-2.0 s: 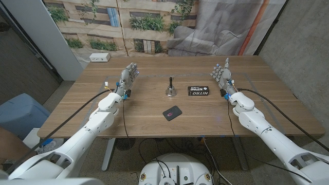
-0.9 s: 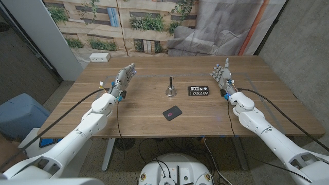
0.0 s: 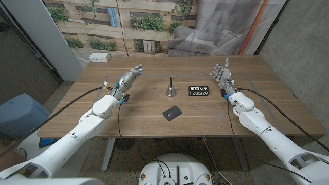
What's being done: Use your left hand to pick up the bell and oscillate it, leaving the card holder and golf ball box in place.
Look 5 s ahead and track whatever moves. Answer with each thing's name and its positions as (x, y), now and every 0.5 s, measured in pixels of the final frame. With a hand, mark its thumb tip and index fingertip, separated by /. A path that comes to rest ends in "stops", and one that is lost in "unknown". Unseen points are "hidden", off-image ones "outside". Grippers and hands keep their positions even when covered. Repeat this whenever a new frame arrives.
left robot hand: (142, 69)/(141, 65) (149, 70)/(148, 65) (156, 73)/(155, 65) (161, 76)/(160, 67) (166, 79)/(165, 69) (169, 81)/(168, 71) (169, 83)/(170, 74) (170, 84)/(171, 76) (170, 85)/(172, 78) (171, 85)/(171, 80) (171, 85)/(170, 80)

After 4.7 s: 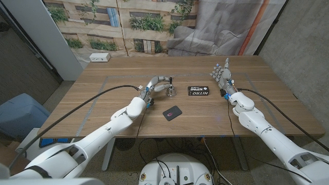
silver hand bell with black handle: (171, 89) (170, 89) (170, 89) (170, 89) (169, 87) (166, 85) (163, 84) (160, 83) stops
left robot hand: (171, 85)/(171, 80) (171, 85)/(170, 80) (170, 85)/(169, 81) (170, 84)/(169, 81) (168, 82)/(168, 78) (165, 80)/(165, 76) (162, 79)/(162, 75) (159, 79)/(160, 74) stops

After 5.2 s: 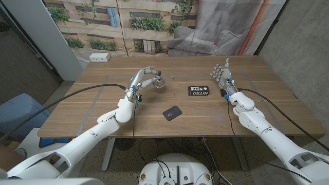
silver hand bell with black handle: (159, 81) (157, 82) (156, 84) (156, 86) (157, 89) (158, 90) (158, 89) (158, 88) (158, 87) stops
left robot hand: (158, 78)/(159, 73) (156, 77)/(156, 74) (154, 78)/(152, 75) (153, 79)/(152, 77) (154, 81)/(152, 79) (155, 82)/(152, 80) (155, 82)/(153, 79) (156, 81)/(153, 79) (156, 81)/(154, 78) stops

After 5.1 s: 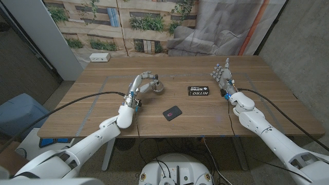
silver hand bell with black handle: (157, 85) (157, 85) (156, 85) (155, 85) (154, 85) (154, 86) (156, 88) (159, 91) (161, 90) (161, 88) (161, 85)
left robot hand: (156, 81)/(156, 77) (155, 80)/(155, 77) (154, 80)/(154, 76) (153, 79)/(152, 76) (151, 78)/(149, 76) (151, 79)/(149, 77) (153, 81)/(150, 80) (155, 83)/(152, 83) (157, 83)/(154, 82) (157, 81)/(155, 79) (158, 78)/(156, 76)

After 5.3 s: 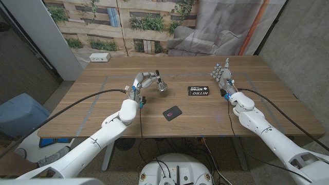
silver hand bell with black handle: (161, 83) (161, 83) (162, 84) (164, 86) (165, 88) stops
left robot hand: (158, 77)/(156, 75) (158, 77)/(157, 74) (160, 78)/(159, 75) (162, 80)/(161, 77) (164, 82)/(163, 79) (165, 84)/(163, 80) (165, 85)/(163, 81) (164, 85)/(162, 82) (163, 85)/(161, 81) (163, 85)/(160, 79) (163, 85)/(159, 76)

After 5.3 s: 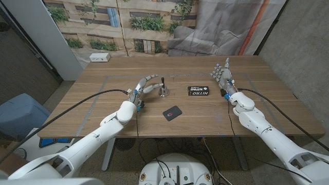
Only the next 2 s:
left robot hand: (162, 84)/(158, 75) (161, 81)/(157, 74) (156, 75)/(153, 70) (148, 71)/(146, 68) (142, 67)/(141, 66)

